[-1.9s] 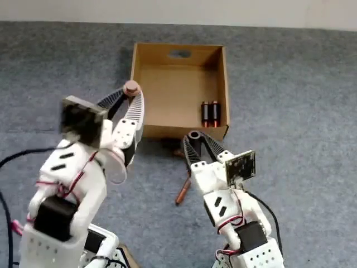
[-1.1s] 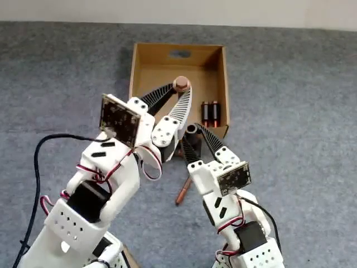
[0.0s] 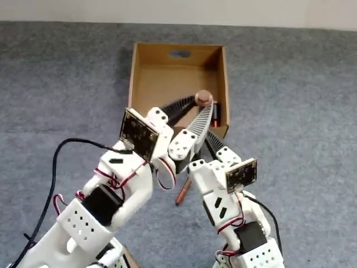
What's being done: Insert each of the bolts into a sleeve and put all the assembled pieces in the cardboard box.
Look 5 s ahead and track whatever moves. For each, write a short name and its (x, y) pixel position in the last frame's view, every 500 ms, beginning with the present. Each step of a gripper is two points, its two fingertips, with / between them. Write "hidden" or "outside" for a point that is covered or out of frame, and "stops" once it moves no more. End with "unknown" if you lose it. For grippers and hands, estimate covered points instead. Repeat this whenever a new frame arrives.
copper bolt: (201, 106) (198, 112) (198, 113) (198, 114) (192, 104) (189, 109) (189, 119) (189, 127) (189, 135) (189, 121) (189, 108)
black sleeve: hidden (191, 132) (190, 132) (189, 132) hidden hidden hidden hidden (189, 133) (189, 119) (189, 105)
left gripper: (196, 98)/(212, 102) (193, 104)/(209, 108) (193, 106)/(209, 109) (193, 107)/(209, 110) (186, 95)/(201, 99) (184, 100)/(199, 103) (183, 110)/(198, 113) (177, 118)/(195, 122) (172, 125)/(191, 131) (145, 139)/(161, 143) (119, 152)/(131, 155)
right gripper: (185, 130)/(199, 125) (185, 130)/(198, 125) (184, 130)/(197, 125) (182, 131)/(196, 125) (182, 131)/(196, 125) (182, 131)/(196, 125) (182, 131)/(196, 125) (182, 131)/(196, 125) (182, 131)/(196, 125) (181, 116)/(195, 111) (180, 101)/(195, 97)

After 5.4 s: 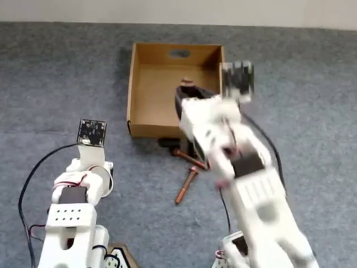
copper bolt: (189, 97) (189, 104) (190, 110) (190, 113) (195, 114) (195, 115) hidden (195, 115) stops
black sleeve: (189, 94) hidden hidden (190, 113) (195, 114) (195, 114) hidden (195, 114) stops
right gripper: (179, 89)/(195, 86) (183, 100)/(197, 98) (186, 110)/(198, 108) (187, 114)/(199, 112) (188, 111)/(202, 109) (194, 84)/(210, 82) (174, 121)/(191, 116) (170, 147)/(186, 142) (165, 154)/(181, 149) (161, 148)/(177, 143) (160, 145)/(177, 140)

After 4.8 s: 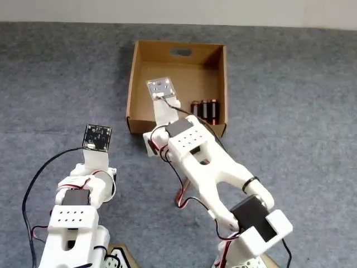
right gripper: (160, 145)/(177, 140) (161, 145)/(177, 140) (162, 145)/(178, 140) (164, 145)/(178, 141) (165, 146)/(177, 142) (162, 154)/(173, 150) (163, 170)/(174, 164) (190, 174)/(201, 170) (235, 168)/(248, 168) (240, 174)/(248, 169) (244, 180)/(248, 170)

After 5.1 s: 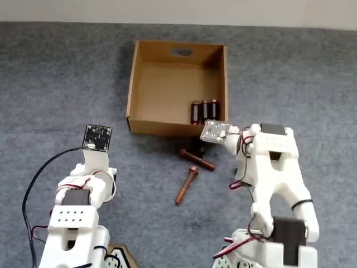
black sleeve: hidden (247, 187) (227, 202) (221, 213) hidden hidden hidden hidden (235, 178) (236, 179) hidden
right gripper: (245, 181)/(248, 170) (244, 190)/(252, 180) (226, 205)/(234, 196) (219, 215)/(226, 205) (218, 211)/(226, 202) (224, 193)/(234, 187) (229, 181)/(239, 176) (229, 182)/(239, 176) (229, 180)/(240, 175) stops

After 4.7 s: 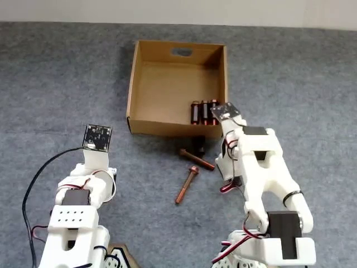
copper bolt: (186, 185) (186, 185) (186, 185) (186, 185) (186, 185) (186, 185) (182, 181) (176, 175) (168, 163) (153, 121) (155, 97)
black sleeve: (237, 179) hidden hidden hidden (245, 149) (262, 152) (266, 153) (266, 153) (259, 151) (219, 141) (195, 135)
left gripper: (101, 169)/(110, 170) (101, 169)/(110, 170) (101, 169)/(110, 170) (100, 170)/(109, 171) (96, 158)/(109, 162) (139, 167)/(152, 175) (156, 168)/(167, 176) (163, 165)/(173, 172) (166, 156)/(175, 161) (149, 118)/(159, 121) (150, 95)/(162, 98)
right gripper: (230, 179)/(242, 174) (231, 179)/(242, 174) (232, 179)/(243, 174) (233, 179)/(244, 174) (236, 154)/(251, 154) (254, 151)/(269, 155) (258, 151)/(273, 156) (258, 151)/(274, 156) (250, 150)/(266, 154) (210, 142)/(226, 140) (185, 137)/(200, 131)

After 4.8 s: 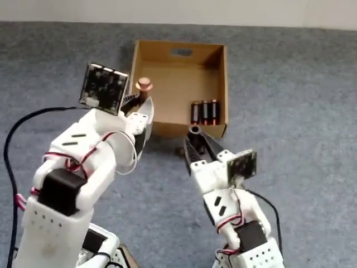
copper bolt: (144, 96) (172, 97) (193, 99) (185, 100) (177, 102) (181, 103) (185, 108) (184, 115) (182, 121) (182, 128) (183, 135)
black sleeve: (195, 135) hidden hidden hidden (187, 132) (187, 132) hidden hidden (182, 132) stops
left gripper: (138, 95)/(150, 98) (168, 95)/(179, 98) (190, 95)/(201, 99) (181, 97)/(193, 100) (172, 99)/(185, 102) (175, 101)/(189, 103) (180, 105)/(193, 108) (179, 111)/(192, 113) (177, 116)/(190, 118) (161, 117)/(175, 120) (136, 116)/(152, 119)
right gripper: (186, 137)/(201, 132) (183, 136)/(198, 130) (180, 136)/(195, 128) (179, 135)/(193, 126) (178, 135)/(192, 125) (178, 135)/(192, 126) (178, 135)/(192, 127) (177, 135)/(192, 127) (176, 135)/(191, 126) (175, 135)/(189, 126) (173, 135)/(187, 126)

